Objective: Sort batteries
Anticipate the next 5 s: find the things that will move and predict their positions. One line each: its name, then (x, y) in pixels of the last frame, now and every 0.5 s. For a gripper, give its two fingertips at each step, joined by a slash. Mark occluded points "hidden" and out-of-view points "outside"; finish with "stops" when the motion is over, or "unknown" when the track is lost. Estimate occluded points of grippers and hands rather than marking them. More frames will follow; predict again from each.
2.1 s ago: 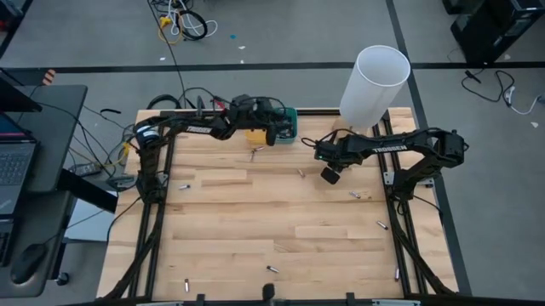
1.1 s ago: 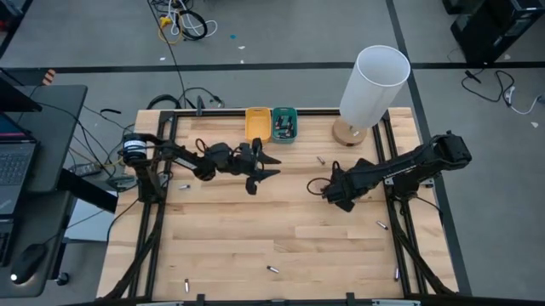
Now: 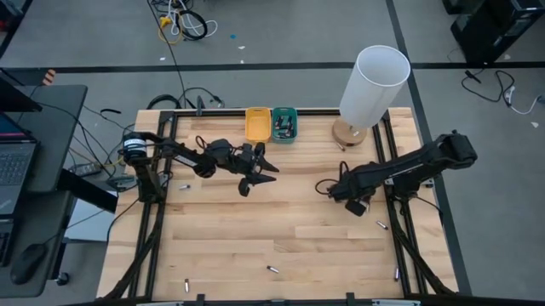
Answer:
robot's left gripper: (279, 171)/(276, 179) (275, 184)/(270, 191) (276, 179)/(272, 187) (276, 170)/(274, 177) (273, 161)/(272, 169) (270, 144)/(271, 152) (267, 137)/(270, 144) (250, 134)/(253, 142) (245, 126)/(249, 134) stops
robot's right gripper: (365, 193)/(367, 189) (373, 209)/(377, 205) (374, 201)/(373, 193) (350, 183)/(342, 176) (353, 167)/(344, 158) (354, 172)/(344, 159) (356, 161)/(344, 148) (345, 155)/(332, 144) (352, 151)/(338, 142) (347, 151)/(334, 143) (345, 151)/(338, 147)

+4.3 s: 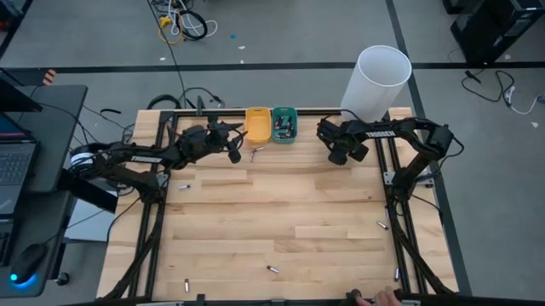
robot's left gripper: (243, 124)/(248, 131) (243, 123)/(248, 131) (245, 126)/(249, 134) (244, 132)/(248, 139) (239, 138)/(242, 146) (241, 154)/(243, 162) (246, 166)/(245, 171) (242, 158)/(242, 161) (241, 144)/(242, 147) (245, 147)/(246, 150) (257, 146)/(260, 153)
robot's right gripper: (348, 150)/(333, 142) (348, 153)/(339, 147) (338, 150)/(332, 144) (295, 141)/(294, 131) (262, 131)/(265, 121) (253, 130)/(256, 117) (251, 157)/(248, 144) (257, 164)/(254, 152) (264, 156)/(261, 144) (281, 163)/(280, 154) (325, 167)/(327, 161)

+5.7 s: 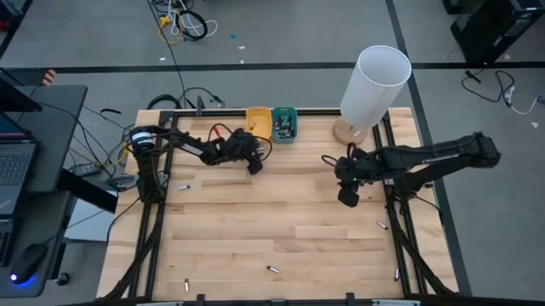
silver battery: hidden hidden hidden hidden (282, 172) (281, 172) (280, 171) (279, 166) (278, 156) (278, 141) (277, 130)
robot's left gripper: (258, 144)/(263, 153) (260, 154)/(261, 155) (263, 159)/(264, 161) (275, 166)/(275, 168) (281, 169)/(281, 171) (280, 170)/(280, 172) (280, 171)/(281, 174) (277, 164)/(279, 172) (269, 155)/(272, 165) (256, 159)/(260, 167) (248, 164)/(252, 173)
robot's right gripper: (338, 185)/(340, 178) (336, 186)/(338, 179) (331, 182)/(334, 176) (304, 179)/(306, 173) (285, 173)/(287, 167) (282, 173)/(283, 169) (282, 171)/(282, 171) (282, 166)/(283, 166) (284, 157)/(284, 156) (282, 142)/(282, 142) (281, 129)/(282, 129)

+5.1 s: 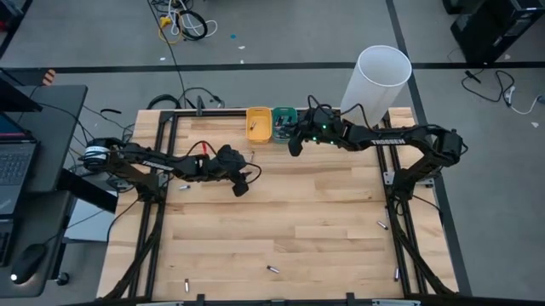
silver battery: (277, 128) (263, 132) (263, 127) (262, 123) hidden hidden (264, 133) stops
robot's left gripper: (248, 164)/(252, 172) (245, 165)/(248, 173) (241, 166)/(245, 173) (244, 163)/(248, 170) (243, 157)/(248, 164) (243, 156)/(249, 162) (250, 154)/(256, 160) stops
robot's right gripper: (282, 127)/(282, 127) (267, 131)/(267, 131) (262, 124)/(262, 124) (265, 121)/(266, 119) (264, 122)/(267, 117) (276, 129)/(280, 124) (279, 143)/(282, 138) (281, 153)/(285, 147) (289, 156)/(294, 151) (295, 156)/(299, 150) (296, 157)/(300, 151)

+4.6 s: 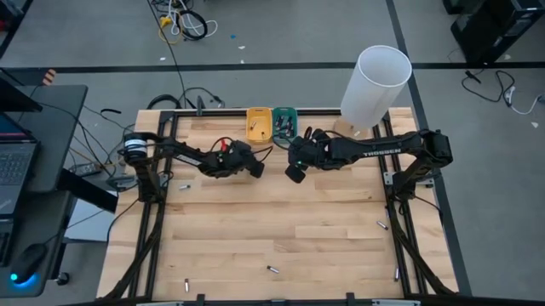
robot's left gripper: (248, 154)/(255, 157) (252, 157)/(254, 158) (257, 163)/(259, 164) (266, 154)/(267, 155) (257, 126)/(259, 128) (252, 124)/(258, 131) (219, 152)/(223, 159) (188, 177)/(192, 185) (181, 183)/(188, 190) (185, 187)/(188, 191) (205, 174)/(206, 175)
robot's right gripper: (295, 156)/(300, 150) (296, 157)/(301, 152) (302, 164)/(306, 159) (301, 177)/(305, 172) (299, 178)/(303, 174) (299, 179)/(303, 175) (300, 191)/(303, 186) (299, 198)/(301, 192) stops

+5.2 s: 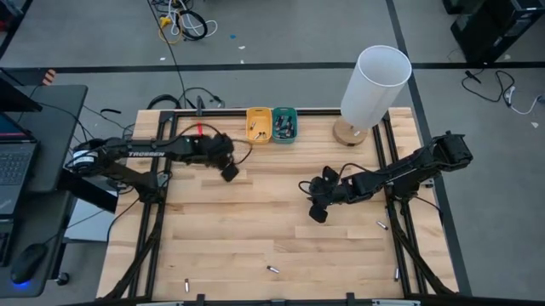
silver battery: (381, 225) (381, 225) (381, 225) (381, 225) (381, 225) (381, 225) hidden hidden (269, 165) (260, 141) (256, 123)
robot's left gripper: (227, 160)/(228, 161) (252, 128)/(253, 129) (257, 118)/(260, 121) (257, 126)/(261, 133) (267, 154)/(269, 163) (267, 159)/(270, 168) (266, 158)/(269, 168) (253, 178)/(256, 188) (243, 185)/(247, 195) (246, 189)/(250, 198) (247, 190)/(251, 199)
robot's right gripper: (307, 198)/(310, 192) (324, 200)/(327, 195) (329, 204)/(332, 198) (358, 213)/(361, 207) (377, 226)/(380, 220) (379, 228)/(381, 224) (376, 227)/(377, 227) (332, 220)/(332, 220) (278, 177)/(278, 176) (260, 140)/(260, 139) (255, 120)/(255, 119)

